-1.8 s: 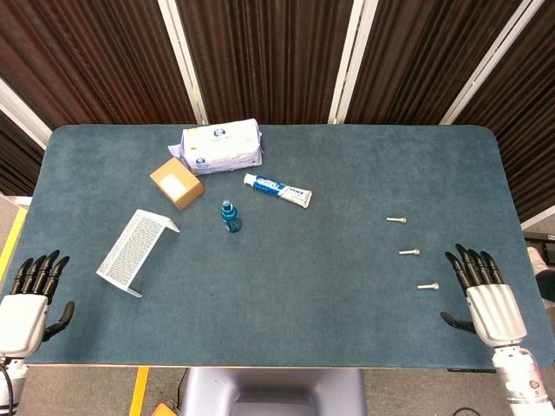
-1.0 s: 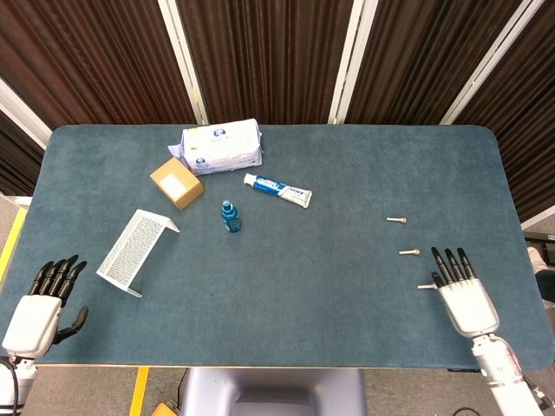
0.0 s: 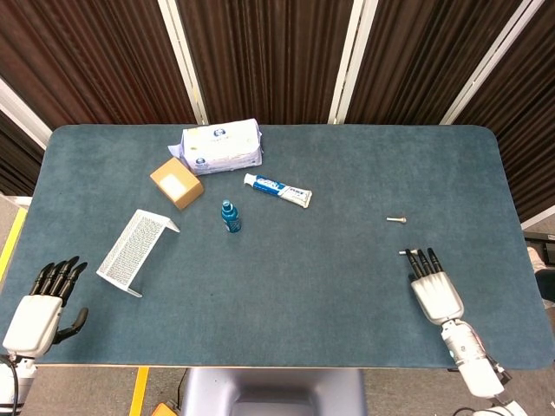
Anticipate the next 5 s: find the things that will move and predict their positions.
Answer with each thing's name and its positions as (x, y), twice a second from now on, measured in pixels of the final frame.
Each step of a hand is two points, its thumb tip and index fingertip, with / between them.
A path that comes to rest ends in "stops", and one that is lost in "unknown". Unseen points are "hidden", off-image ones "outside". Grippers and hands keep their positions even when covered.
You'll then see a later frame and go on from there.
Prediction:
silver bolt: hidden hidden hidden hidden hidden hidden (430, 285) (436, 285) (440, 285) stops
right robot hand: (421, 292)/(411, 276) (421, 291)/(411, 275) (421, 289)/(411, 275) (421, 289)/(412, 276) (421, 288)/(414, 276) (422, 288)/(418, 278) (426, 288)/(426, 280) (433, 288)/(434, 280) (438, 289)/(439, 278) (442, 290)/(440, 274) (440, 279)/(437, 259)

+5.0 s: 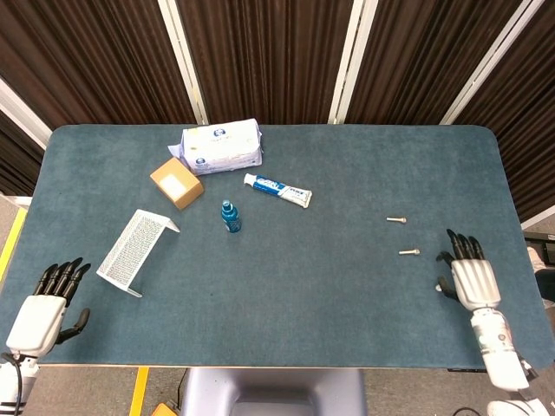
right robot hand: (440, 279)/(437, 259) (405, 253)/(396, 233) (401, 256)/(392, 240) (400, 255)/(391, 242) (400, 254)/(392, 243) (400, 254)/(393, 244) (400, 254)/(394, 244) (400, 254)/(394, 244) (401, 254)/(395, 244) (405, 254)/(403, 246) (407, 254)/(407, 247)

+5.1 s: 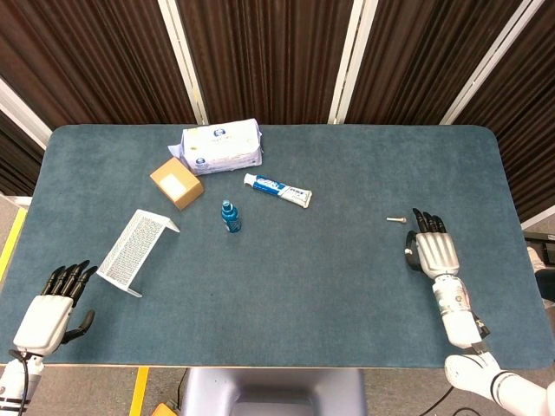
right robot hand: (407, 254)/(408, 247) (411, 254)/(412, 247) (413, 253)/(415, 244) (420, 244)/(420, 229) (409, 217)/(408, 199) (393, 221)/(387, 203) (388, 222)/(380, 206) stops

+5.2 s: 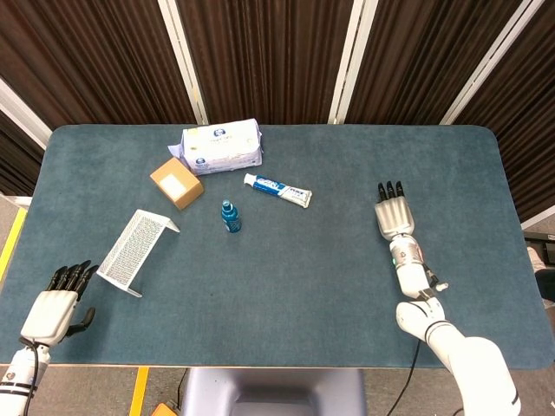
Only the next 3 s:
left robot hand: (93, 309)/(98, 265) (95, 310)/(101, 267) (95, 310)/(101, 268) (96, 310)/(102, 267) (96, 308)/(101, 265) (92, 304)/(95, 261) (89, 302)/(89, 258)
right robot hand: (388, 220)/(382, 210) (390, 219)/(386, 208) (395, 218)/(395, 210) (397, 219)/(396, 211) (395, 218)/(393, 199) (416, 246)/(417, 206) (453, 290)/(462, 242)

